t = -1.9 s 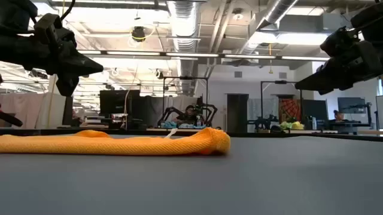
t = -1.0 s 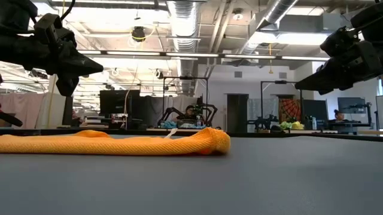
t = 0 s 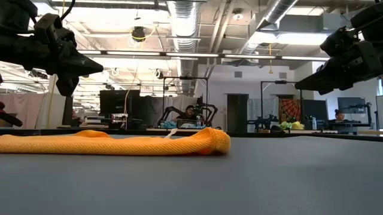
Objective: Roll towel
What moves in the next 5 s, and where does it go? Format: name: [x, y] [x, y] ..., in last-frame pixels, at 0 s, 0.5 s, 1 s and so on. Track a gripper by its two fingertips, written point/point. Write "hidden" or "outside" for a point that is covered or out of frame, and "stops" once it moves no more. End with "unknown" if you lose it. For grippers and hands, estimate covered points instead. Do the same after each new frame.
robot's left gripper: [101, 69]/[101, 69] [101, 69]/[101, 69] [102, 69]/[102, 69] [105, 46]/[105, 46] [112, 66]/[112, 66] [111, 81]/[110, 79] [109, 92]/[108, 87] [108, 93]/[107, 89] [107, 93]/[105, 88] [106, 84]/[101, 77] [101, 115]/[97, 111]
robot's right gripper: [293, 94]/[292, 95] [293, 94]/[292, 95] [292, 94]/[291, 94] [282, 57]/[282, 59] [236, 65]/[236, 67] [176, 97]/[180, 100] [155, 130]/[161, 130] [151, 134]/[157, 134] [143, 121]/[149, 121] [147, 114]/[153, 115] [170, 130]/[172, 128]

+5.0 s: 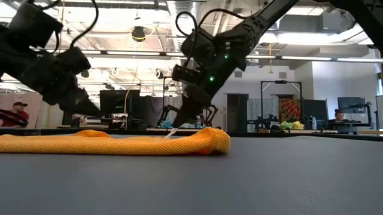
orange towel: [115, 143] [115, 143] [115, 143] [114, 141] [107, 132] [101, 124] [113, 119] [133, 133] [133, 133] [136, 132] [142, 129]
robot's left gripper: [101, 115]/[97, 111] [98, 134]/[93, 134] [100, 132]/[97, 132] [99, 123]/[99, 123] [84, 110]/[83, 110] [49, 79]/[49, 79] [63, 42]/[63, 42] [41, 113]/[41, 113] [43, 112]/[43, 112] [64, 87]/[64, 87] [108, 69]/[108, 69]
robot's right gripper: [170, 130]/[172, 128] [162, 126]/[163, 124] [159, 123]/[161, 122] [154, 122]/[157, 121] [152, 133]/[156, 131] [153, 144]/[154, 144] [192, 111]/[192, 111] [213, 132]/[214, 132] [221, 113]/[224, 113] [215, 119]/[214, 119] [198, 139]/[199, 134]

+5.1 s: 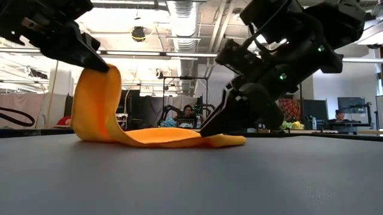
orange towel: [144, 128] [129, 128] [123, 136] [123, 136] [123, 136] [123, 136] [125, 136] [125, 136] [127, 129] [141, 95] [156, 62]
robot's left gripper: [109, 67]/[109, 67] [54, 80]/[54, 80] [55, 79]/[42, 65] [100, 100]/[100, 97] [87, 126]/[90, 126] [80, 135]/[84, 136] [78, 143]/[78, 143] [91, 130]/[91, 130] [95, 119]/[95, 119] [113, 64]/[113, 64] outside
robot's right gripper: [196, 141]/[197, 136] [213, 105]/[212, 108] [210, 104]/[214, 106] [207, 112]/[215, 116] [198, 119]/[207, 124] [200, 123]/[209, 126] [208, 131]/[219, 133] [210, 142]/[218, 143] [206, 127]/[206, 127] [217, 81]/[218, 81] [232, 13]/[232, 13]

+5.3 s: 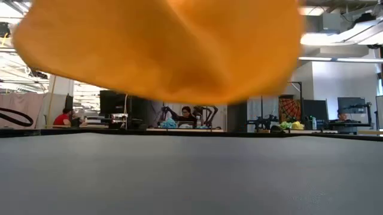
orange towel: [165, 42] [160, 86] [157, 123] [157, 129] [157, 134] [157, 136] [157, 139] [159, 139] [162, 139] [161, 138] [159, 137]
robot's left gripper: outside [111, 35]/[111, 35] [92, 83]/[92, 83] [65, 99]/[65, 99] [55, 120]/[54, 119] [44, 125]/[40, 124] [96, 103]/[95, 103] [100, 130]/[99, 130] [91, 150]/[91, 150] [80, 132]/[80, 132] [83, 129]/[83, 129]
robot's right gripper: outside [226, 76]/[226, 76] [234, 101]/[234, 101] [255, 123]/[255, 123] [256, 124]/[256, 125] [257, 103]/[254, 108] [237, 121]/[240, 125] [232, 142]/[236, 144] [238, 147]/[238, 148] [240, 148]/[240, 148] [237, 131]/[238, 132]

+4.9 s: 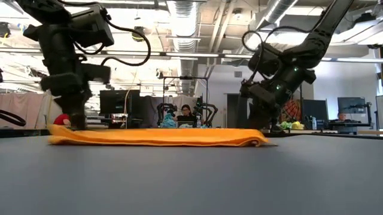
orange towel: [159, 137] [160, 137] [162, 138] [163, 139] [163, 139] [160, 139] [162, 139] [164, 139] stops
robot's left gripper: [82, 130]/[82, 130] [92, 126]/[92, 126] [123, 101]/[120, 100] [126, 137]/[118, 140] [124, 138]/[116, 143] [121, 140]/[112, 145] [118, 143]/[108, 147] [118, 142]/[109, 147] [107, 128]/[97, 130] [87, 121]/[77, 121] [80, 129]/[68, 131]
robot's right gripper: [238, 138]/[239, 138] [244, 115]/[246, 119] [252, 118]/[248, 121] [255, 139]/[250, 134] [252, 146]/[246, 135] [250, 150]/[247, 140] [261, 147]/[261, 145] [266, 154]/[265, 153] [267, 155]/[266, 155] [267, 156]/[266, 155] [262, 154]/[262, 153]

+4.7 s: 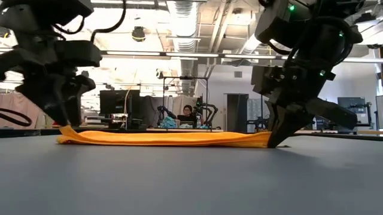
orange towel: [166, 139] [165, 139] [162, 137] [155, 132] [156, 136] [168, 140] [178, 140] [178, 140] [186, 139] [193, 140] [194, 141]
robot's left gripper: [78, 124]/[66, 125] [77, 137]/[65, 140] [80, 137]/[79, 137] [73, 119]/[73, 119] [48, 120]/[40, 118] [87, 101]/[75, 98] [103, 113]/[98, 112] [99, 122]/[96, 121] [102, 142]/[102, 142] [130, 125]/[130, 125] [143, 115]/[143, 115]
robot's right gripper: [265, 155]/[264, 154] [262, 154]/[261, 153] [263, 153]/[262, 152] [267, 153]/[266, 152] [268, 153]/[268, 152] [270, 154]/[269, 152] [283, 131]/[277, 129] [234, 127]/[232, 126] [250, 149]/[249, 148] [263, 156]/[266, 157] [241, 107]/[243, 110]

